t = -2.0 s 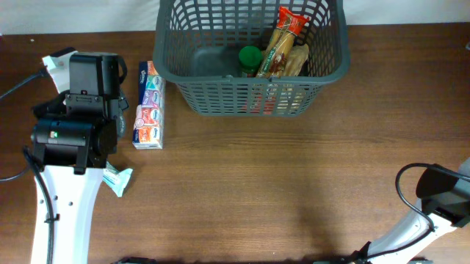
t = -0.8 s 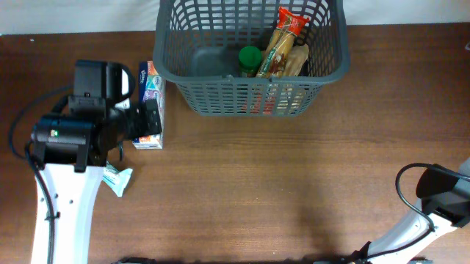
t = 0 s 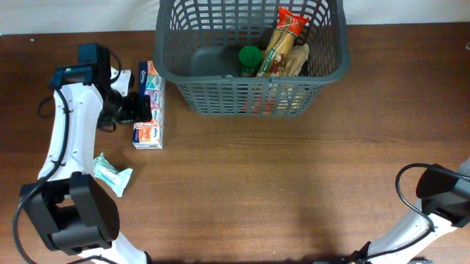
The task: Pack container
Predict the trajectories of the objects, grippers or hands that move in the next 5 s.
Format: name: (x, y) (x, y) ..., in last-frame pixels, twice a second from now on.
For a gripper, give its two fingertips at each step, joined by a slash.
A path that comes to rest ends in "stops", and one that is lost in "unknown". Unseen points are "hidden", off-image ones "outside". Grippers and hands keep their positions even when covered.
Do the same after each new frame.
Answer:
multicolored tissue multipack: (149, 105) (149, 105) (149, 105) (149, 105) (149, 105) (146, 106) (107, 67) (148, 19) (202, 16) (219, 33) (224, 51)
robot's left gripper: (119, 118)/(151, 115) (121, 117)/(154, 115) (134, 101)/(166, 103) (140, 103)/(172, 106) (144, 115)/(175, 118) (150, 117)/(153, 117) (119, 75)/(124, 74) outside outside (219, 33)/(225, 34) (211, 40)/(235, 45)

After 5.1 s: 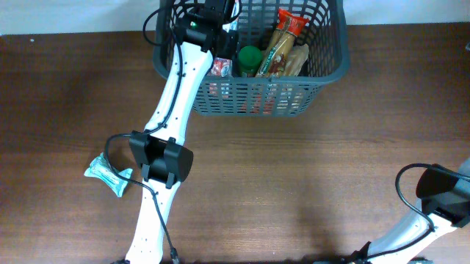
robot's left gripper: (211, 40)/(235, 45) (179, 6)/(211, 9) (103, 13)/(154, 10) (53, 51)/(89, 18) (67, 153)/(90, 118) (76, 181)/(98, 149) (93, 190)/(117, 162) (95, 187)/(115, 157) (100, 192)/(118, 161) (101, 191)/(118, 161) (104, 193)/(121, 163)

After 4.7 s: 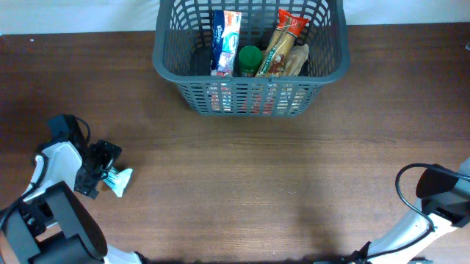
small teal packet: (109, 175) (109, 177) (85, 96) (60, 7) hidden (212, 49) (204, 79) stops
robot's left gripper: (101, 189)/(118, 159) (106, 189)/(118, 169) (101, 152)/(101, 151) outside outside (211, 15)/(223, 12) (196, 11)/(234, 3) outside (51, 52)/(107, 31) (45, 104)/(104, 84) (80, 175)/(131, 162)

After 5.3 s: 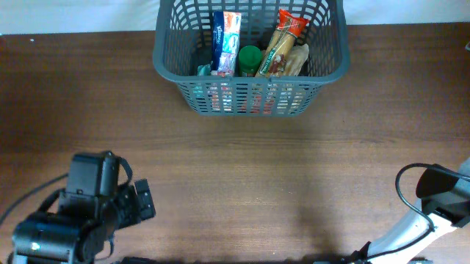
robot's left gripper: (100, 208)/(146, 195) (105, 199)/(150, 185) (105, 166)/(148, 152) (114, 157)/(157, 152) (111, 168)/(155, 167) (113, 160)/(157, 162) (114, 156)/(158, 157) (121, 155)/(164, 158) (131, 161)/(171, 166) stops

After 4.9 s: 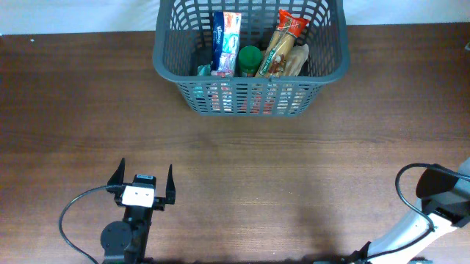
robot's right gripper: outside outside outside outside outside outside outside (460, 81)/outside (421, 121)/(463, 144) (407, 136)/(452, 154) (389, 142)/(433, 155)

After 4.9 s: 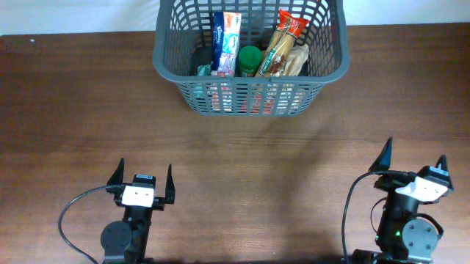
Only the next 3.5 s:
robot's right gripper: (392, 140)/(436, 154) (381, 146)/(424, 156) (359, 152)/(400, 157) (343, 157)/(382, 157) stops

